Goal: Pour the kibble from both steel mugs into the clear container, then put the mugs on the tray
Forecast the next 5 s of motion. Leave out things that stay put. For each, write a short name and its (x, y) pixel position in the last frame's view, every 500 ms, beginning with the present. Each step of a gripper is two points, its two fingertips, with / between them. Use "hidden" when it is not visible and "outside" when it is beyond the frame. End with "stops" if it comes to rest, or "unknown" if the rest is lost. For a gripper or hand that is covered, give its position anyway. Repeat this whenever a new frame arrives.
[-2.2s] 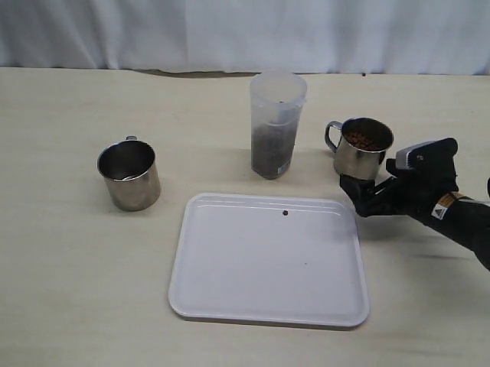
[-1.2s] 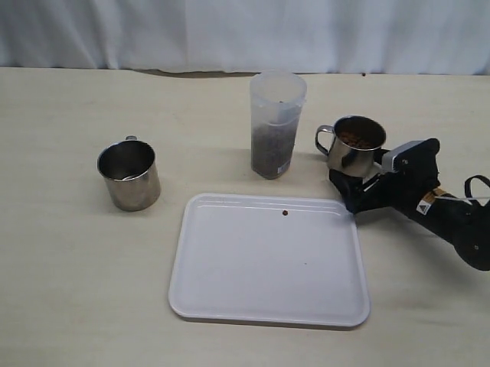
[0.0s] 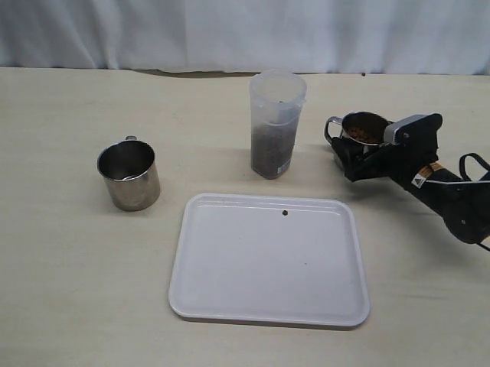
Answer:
steel mug: (361, 141) (372, 124) (391, 67) (381, 36) (352, 35) (329, 35) (326, 30) (316, 25) (313, 29) (310, 29) (308, 29)
robot's right gripper: (338, 138)/(371, 125) (340, 143)/(368, 133) (380, 60)/(417, 52) (324, 55)/(361, 31) (312, 64)/(345, 29) (320, 55)/(350, 13) (317, 44)/(344, 2) (308, 51)/(329, 8) (311, 53)/(326, 8) (312, 53)/(323, 8) (312, 48)/(320, 2)

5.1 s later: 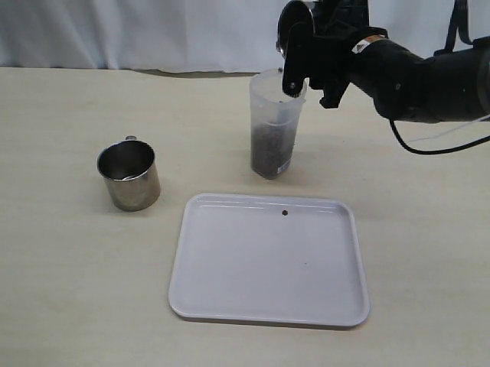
steel mug: (308, 29) (307, 28) (306, 26) (305, 25) (305, 25) (305, 26) (305, 26) (304, 25) (300, 24) (295, 23) (291, 20)
brown kibble: hidden hidden hidden (291, 42) (286, 56) (278, 87) (276, 104) (275, 108) stops
robot's right gripper: (311, 47)/(318, 2) (312, 46)/(317, 0) (311, 38)/outside (313, 37)/outside (313, 39)/outside (314, 38)/outside (315, 38)/outside (312, 37)/outside (312, 31)/outside (307, 28)/outside (304, 24)/outside

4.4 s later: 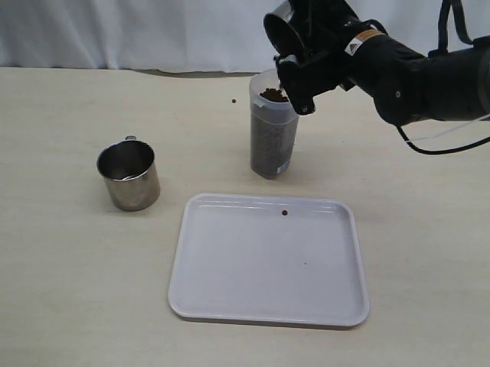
steel mug: (296, 24) (292, 21) (288, 18) (286, 7) (284, 7) (283, 9) (285, 9) (287, 9) (338, 20) (401, 34) (440, 70)
robot's right gripper: (307, 30)/outside (304, 24)/outside (298, 17)/outside outside outside (291, 15)/outside (292, 21)/outside outside (312, 5)/outside outside (405, 94)/(455, 87)

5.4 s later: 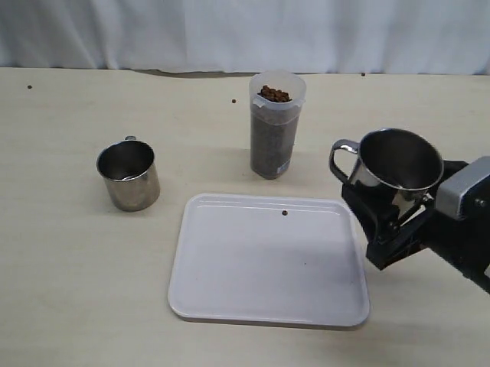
steel mug: (394, 174) (336, 210) (348, 197) (332, 205) (323, 212) (323, 216) (320, 224) (316, 236) (322, 236) (332, 236) (335, 236)
white tray: (269, 260) (269, 260) (269, 260) (269, 260) (269, 260) (269, 260) (269, 260) (269, 260) (275, 261) (287, 265) (290, 265)
robot's right gripper: (350, 182)/(390, 159) (302, 225)/(329, 198) (317, 211)/(342, 188) (303, 220)/(323, 196) (297, 227)/(314, 202) (295, 232)/(314, 202) (297, 239)/(317, 209) (305, 251)/(326, 217) (315, 267)/(340, 243) (334, 242)/(364, 218) (338, 197)/(372, 167)

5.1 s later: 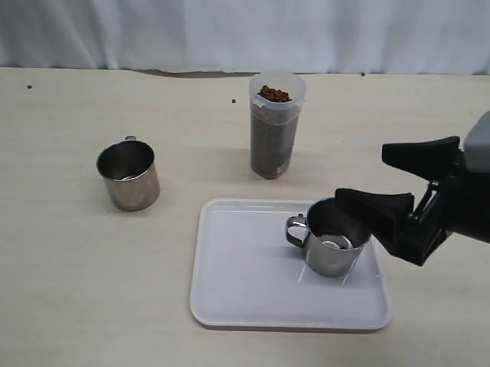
robot's left gripper: outside outside outside outside outside outside outside outside outside outside (43, 225)/(43, 225)
robot's right gripper: (338, 190)/(373, 156) (340, 191)/(347, 182) outside outside outside outside stops

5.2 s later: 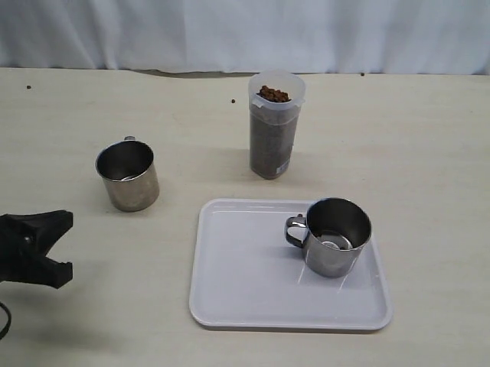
steel mug: (129, 174) (129, 174) (129, 174) (129, 174) (132, 176) (152, 172) (187, 175) (219, 185) (242, 198) (249, 208) (251, 215)
robot's left gripper: (70, 213)/(70, 213) (100, 191)/(115, 201) (101, 171)/(134, 196) (124, 155)/(153, 181) (138, 153)/(160, 176) (153, 140)/(171, 168) (209, 154)/(221, 191) (236, 159)/(252, 195) (257, 177)/(271, 211) (265, 193)/(278, 226) (264, 191)/(279, 229)

